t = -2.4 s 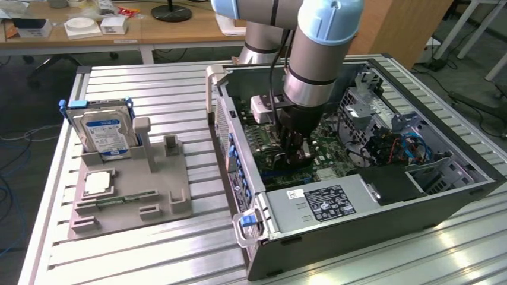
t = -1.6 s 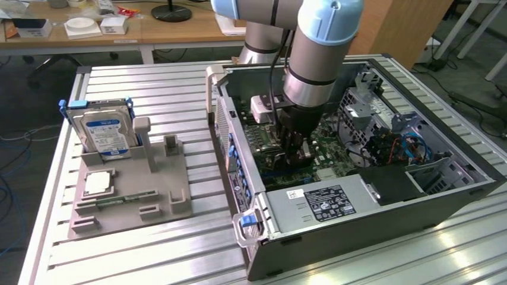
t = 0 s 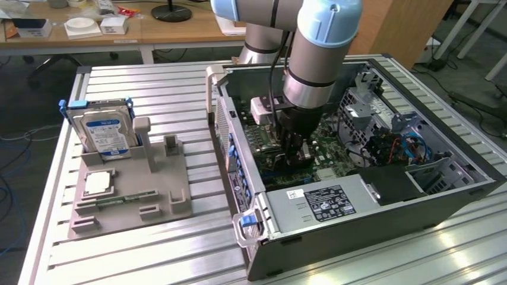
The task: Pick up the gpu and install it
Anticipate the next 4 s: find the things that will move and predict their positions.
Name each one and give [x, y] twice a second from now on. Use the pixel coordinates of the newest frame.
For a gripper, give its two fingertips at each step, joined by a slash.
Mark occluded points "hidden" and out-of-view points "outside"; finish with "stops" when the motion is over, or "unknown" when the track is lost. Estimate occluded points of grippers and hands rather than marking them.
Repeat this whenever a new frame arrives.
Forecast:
gripper: [283, 160]/[286, 166] [283, 160]/[286, 166] [283, 160]/[286, 166] [283, 159]/[287, 167] [283, 157]/[287, 166] [284, 154]/[289, 163] [286, 149]/[290, 158] stops

